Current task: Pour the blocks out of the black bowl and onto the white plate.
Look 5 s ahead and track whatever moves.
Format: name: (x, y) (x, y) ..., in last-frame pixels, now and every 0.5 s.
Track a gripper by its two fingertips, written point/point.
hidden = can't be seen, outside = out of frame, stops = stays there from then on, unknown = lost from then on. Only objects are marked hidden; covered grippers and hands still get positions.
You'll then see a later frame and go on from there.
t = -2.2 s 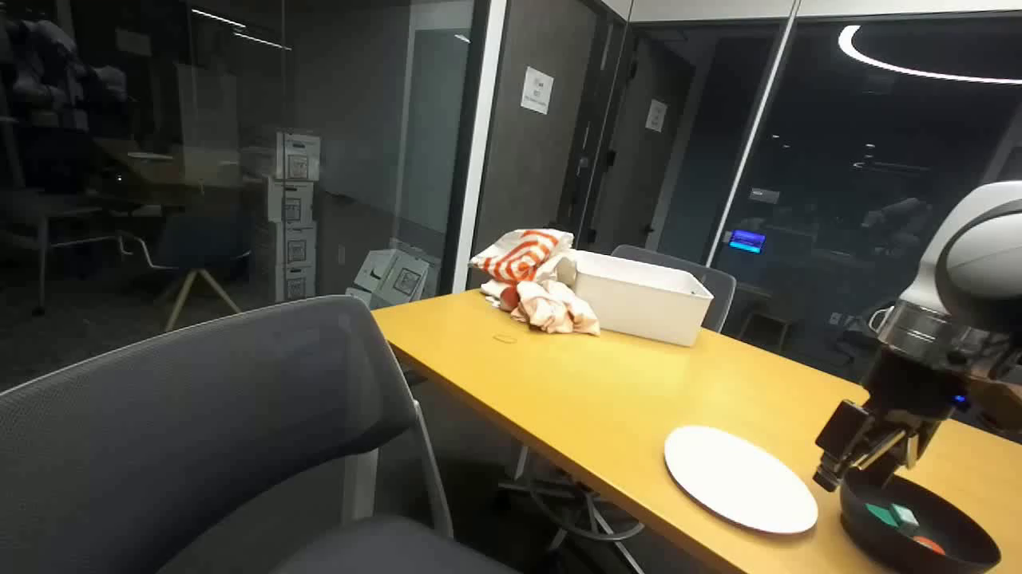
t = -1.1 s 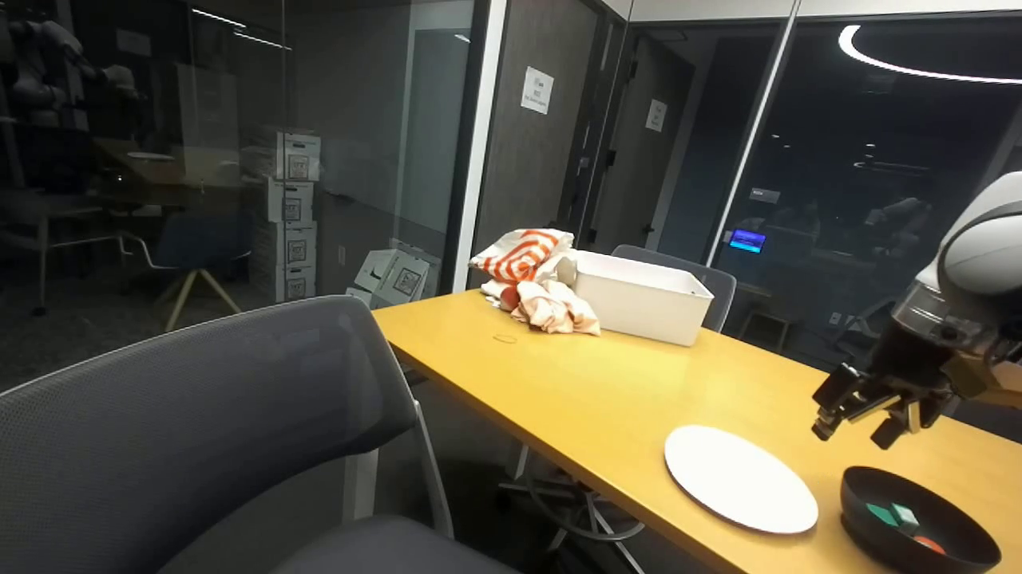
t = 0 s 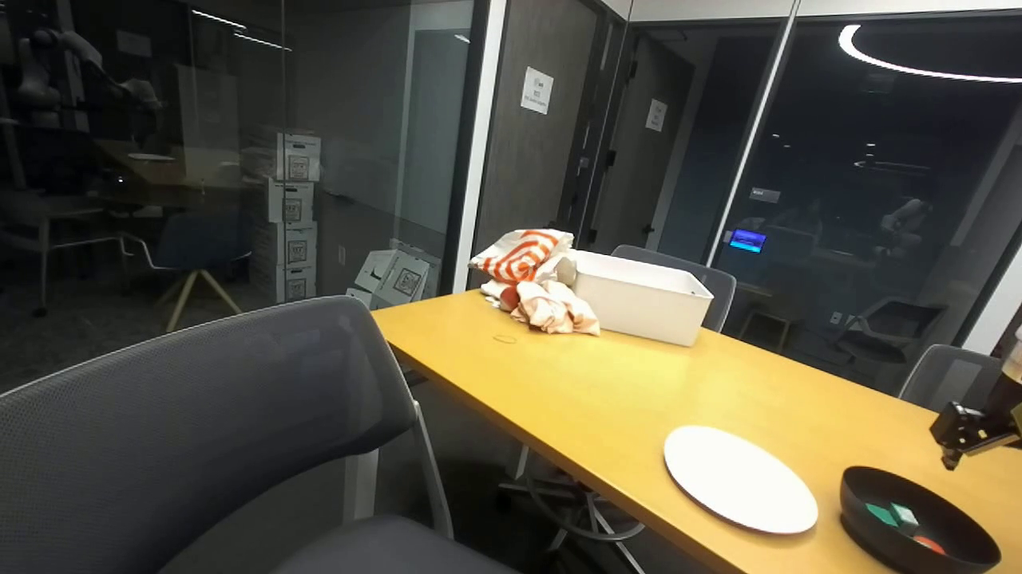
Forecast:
black bowl: (918, 521) (918, 521) (918, 521) (917, 521) (906, 515) (897, 497) (898, 468) (890, 442) (871, 418) (855, 400) (848, 393)
dark green block: (881, 517) (881, 517) (881, 517) (881, 516) (871, 510) (862, 494) (864, 469) (856, 446) (836, 426) (820, 411) (781, 436)
glossy green block: (904, 520) (904, 520) (904, 520) (904, 518) (897, 513) (890, 497) (891, 468) (881, 444) (861, 426) (845, 412) (827, 410)
glossy green block: hidden hidden hidden hidden hidden (892, 520) (893, 493) (884, 469) (862, 450) (846, 437) (838, 432)
yellow block: hidden hidden hidden hidden hidden hidden hidden (850, 462) (830, 440) (815, 427) (797, 446)
yellow block: hidden hidden hidden hidden hidden hidden hidden (916, 475) (893, 455) (878, 441) (871, 436)
orange round block: (928, 547) (928, 547) (928, 547) (928, 545) (920, 540) (913, 521) (916, 489) (909, 463) (889, 443) (874, 428) (857, 424)
gripper: outside/(951, 466) outside/(955, 497) (1016, 543)/(942, 526) (978, 542)/(917, 525) (950, 529)/(927, 523) (937, 520)/(933, 519) (947, 487)/(943, 486) (953, 413)/(950, 413) (930, 375)/(927, 376) (909, 380)/(906, 381) (896, 353)/(893, 354)

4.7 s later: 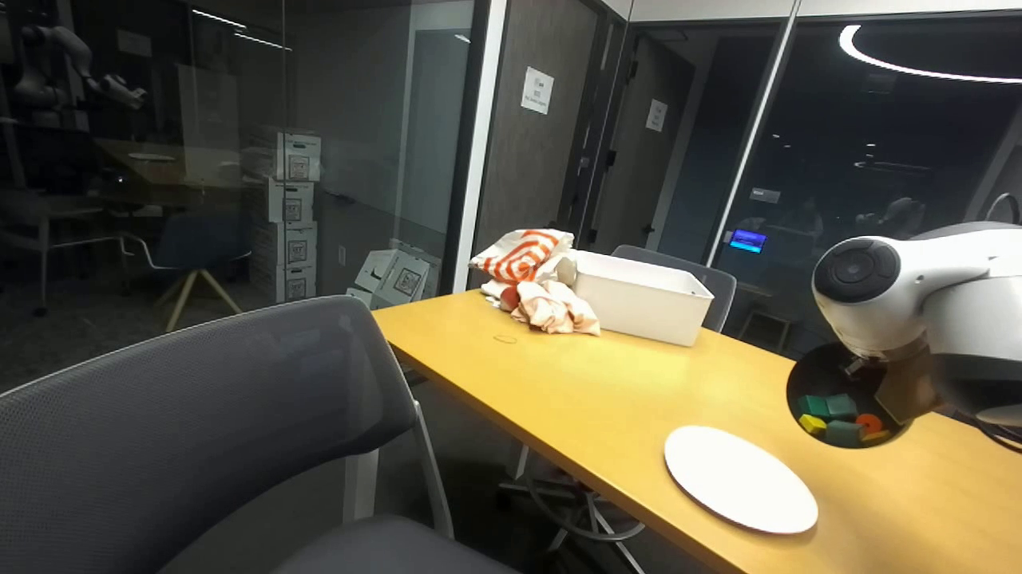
black bowl: (850, 395) (846, 391) (840, 389) (835, 370) (850, 376) (886, 400) (911, 443) (885, 470) (894, 485) (901, 498) (901, 501)
dark green block: (814, 408) (752, 457) (703, 466) stops
glossy green block: (840, 408) (817, 412) (810, 415) hidden (723, 438) stops
glossy green block: (842, 434) (835, 431) (829, 432) (789, 444) (768, 469) stops
yellow block: (811, 424) (784, 465) (751, 497) stops
yellow block: (875, 437) (868, 435) (862, 438) (802, 468) (733, 556) hidden hidden hidden hidden hidden hidden
orange round block: (869, 424) (847, 424) (840, 427) hidden (769, 484) (762, 493) stops
gripper: (901, 363)/(898, 364) (894, 351)/(892, 353) (882, 351)/(879, 353) (876, 323)/(873, 326) (886, 333)/(883, 335) (957, 372)/(953, 373) (983, 435)/(978, 435) (942, 479)/(938, 478) (960, 496)/(956, 496) (982, 494)/(944, 485) (984, 451)/(910, 437)

